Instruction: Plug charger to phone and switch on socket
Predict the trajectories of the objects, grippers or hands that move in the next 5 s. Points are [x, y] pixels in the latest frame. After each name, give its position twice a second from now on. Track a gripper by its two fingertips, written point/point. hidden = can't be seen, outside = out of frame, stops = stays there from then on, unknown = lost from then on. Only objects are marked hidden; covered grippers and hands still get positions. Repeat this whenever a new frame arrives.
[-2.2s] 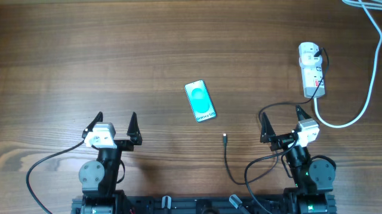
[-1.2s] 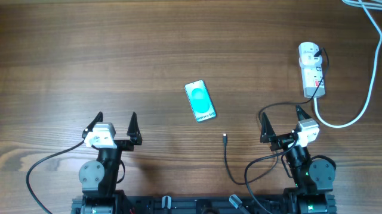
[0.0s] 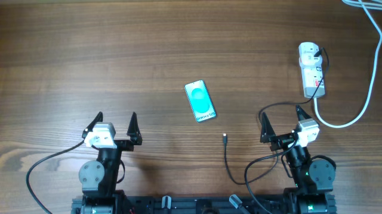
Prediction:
smartphone with turquoise screen: [201, 101] [201, 101] [201, 101] [201, 101] [201, 101] [201, 101] [201, 101] [201, 101] [200, 102] [193, 109] [186, 116]
robot's left gripper: [102, 113]/[134, 113] [102, 113]/[134, 113] [102, 113]/[134, 113] [103, 109]/[135, 111] [119, 99]/[145, 98] [146, 71]/[174, 62] [164, 80]/[193, 71] [183, 100]/[211, 94] [187, 101]/[212, 95] [184, 110]/[203, 105] [174, 113]/[200, 108]

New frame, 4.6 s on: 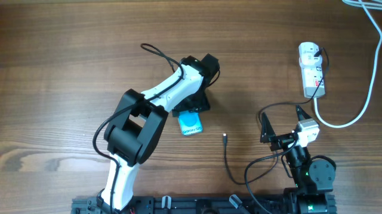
smartphone with turquoise screen: [187, 115] [185, 117] [183, 116] [187, 115] [189, 115] [189, 115] [188, 115] [187, 116] [184, 116] [190, 112] [198, 113]
robot's left gripper: [177, 115]/[197, 111] [169, 115]/[196, 111] [174, 120]/[200, 114] [177, 112]/[204, 114] [176, 117]/[202, 112] [175, 113]/[201, 110] [174, 114]/[201, 111] [176, 114]/[196, 111] [177, 114]/[194, 111] [177, 111]/[194, 103] [194, 118]/[207, 103]

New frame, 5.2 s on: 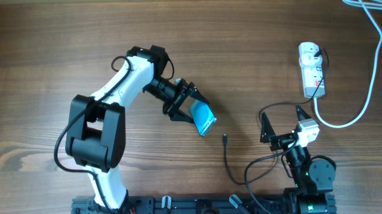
smartphone with turquoise screen: [201, 115] [204, 118] [201, 114] [195, 112] [196, 111] [192, 116] [189, 114] [187, 112] [186, 111] stops
robot's left gripper: [195, 121]/[208, 105] [197, 125]/[209, 107] [195, 123]/[205, 102] [190, 121]/[199, 100] [191, 120]/[199, 99] [186, 121]/[197, 104] [180, 115]/[193, 102] [181, 115]/[194, 101] [180, 115]/[193, 102] [178, 115]/[192, 103] [174, 116]/[189, 104]
robot's right gripper: [264, 114]/[295, 107] [264, 114]/[295, 107] [264, 114]/[295, 107] [264, 114]/[295, 107] [264, 114]/[295, 107] [264, 114]/[295, 107] [264, 114]/[295, 107] [262, 114]/[292, 106] [257, 118]/[285, 112] [238, 125]/[249, 125] [220, 137]/[235, 135]

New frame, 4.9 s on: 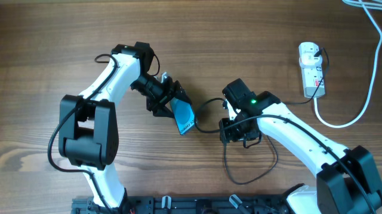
smartphone with turquoise screen: [182, 113] [189, 115] [195, 118] [196, 121] [198, 117] [199, 74] [209, 63] [192, 68] [186, 69] [186, 78] [189, 95]
robot's left gripper: [176, 116]/[190, 104] [176, 113]/[191, 105] [189, 117]/[204, 109] [190, 117]/[205, 109] [188, 117]/[208, 106] [195, 84]/[195, 75] [185, 73]/[183, 68] [194, 71]/[193, 68] [195, 72]/[195, 71] [193, 72]/[193, 71] [197, 103]/[198, 103]
robot's right gripper: [221, 139]/[236, 137] [200, 115]/[212, 114] [190, 126]/[207, 125] [194, 126]/[199, 125] [202, 122]/[203, 122] [204, 82]/[204, 82] [215, 71]/[215, 72] [194, 80]/[195, 80] [193, 85]/[194, 86] [199, 77]/[209, 79] [247, 102]/[275, 107]

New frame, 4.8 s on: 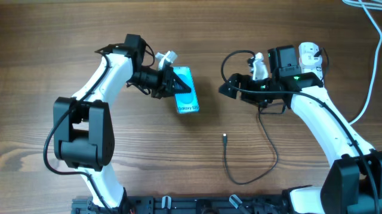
smartphone with turquoise screen: [185, 90] [195, 102] [204, 111] [206, 111] [217, 126] [222, 126] [216, 117] [209, 112] [197, 106] [189, 97] [180, 92]
robot's left gripper: [190, 91]/[190, 91] [209, 117]/[209, 117] [209, 115]/[209, 115] [210, 113]/[210, 113] [222, 130]/[223, 130] [226, 125]/[226, 125] [220, 117]/[221, 116] [211, 110]/[211, 110] [200, 112]/[201, 112] [193, 98]/[194, 98] [174, 92]/[175, 92]
robot's right gripper: [222, 90]/[242, 98] [256, 101]/[285, 106] [247, 100]/[274, 105] [240, 88]/[267, 93] [240, 85]/[266, 90] [240, 85]/[266, 90] [240, 85]/[266, 90] [240, 85]/[266, 90] [240, 85]/[266, 90] [240, 85]/[266, 89] [228, 122]/[240, 123]

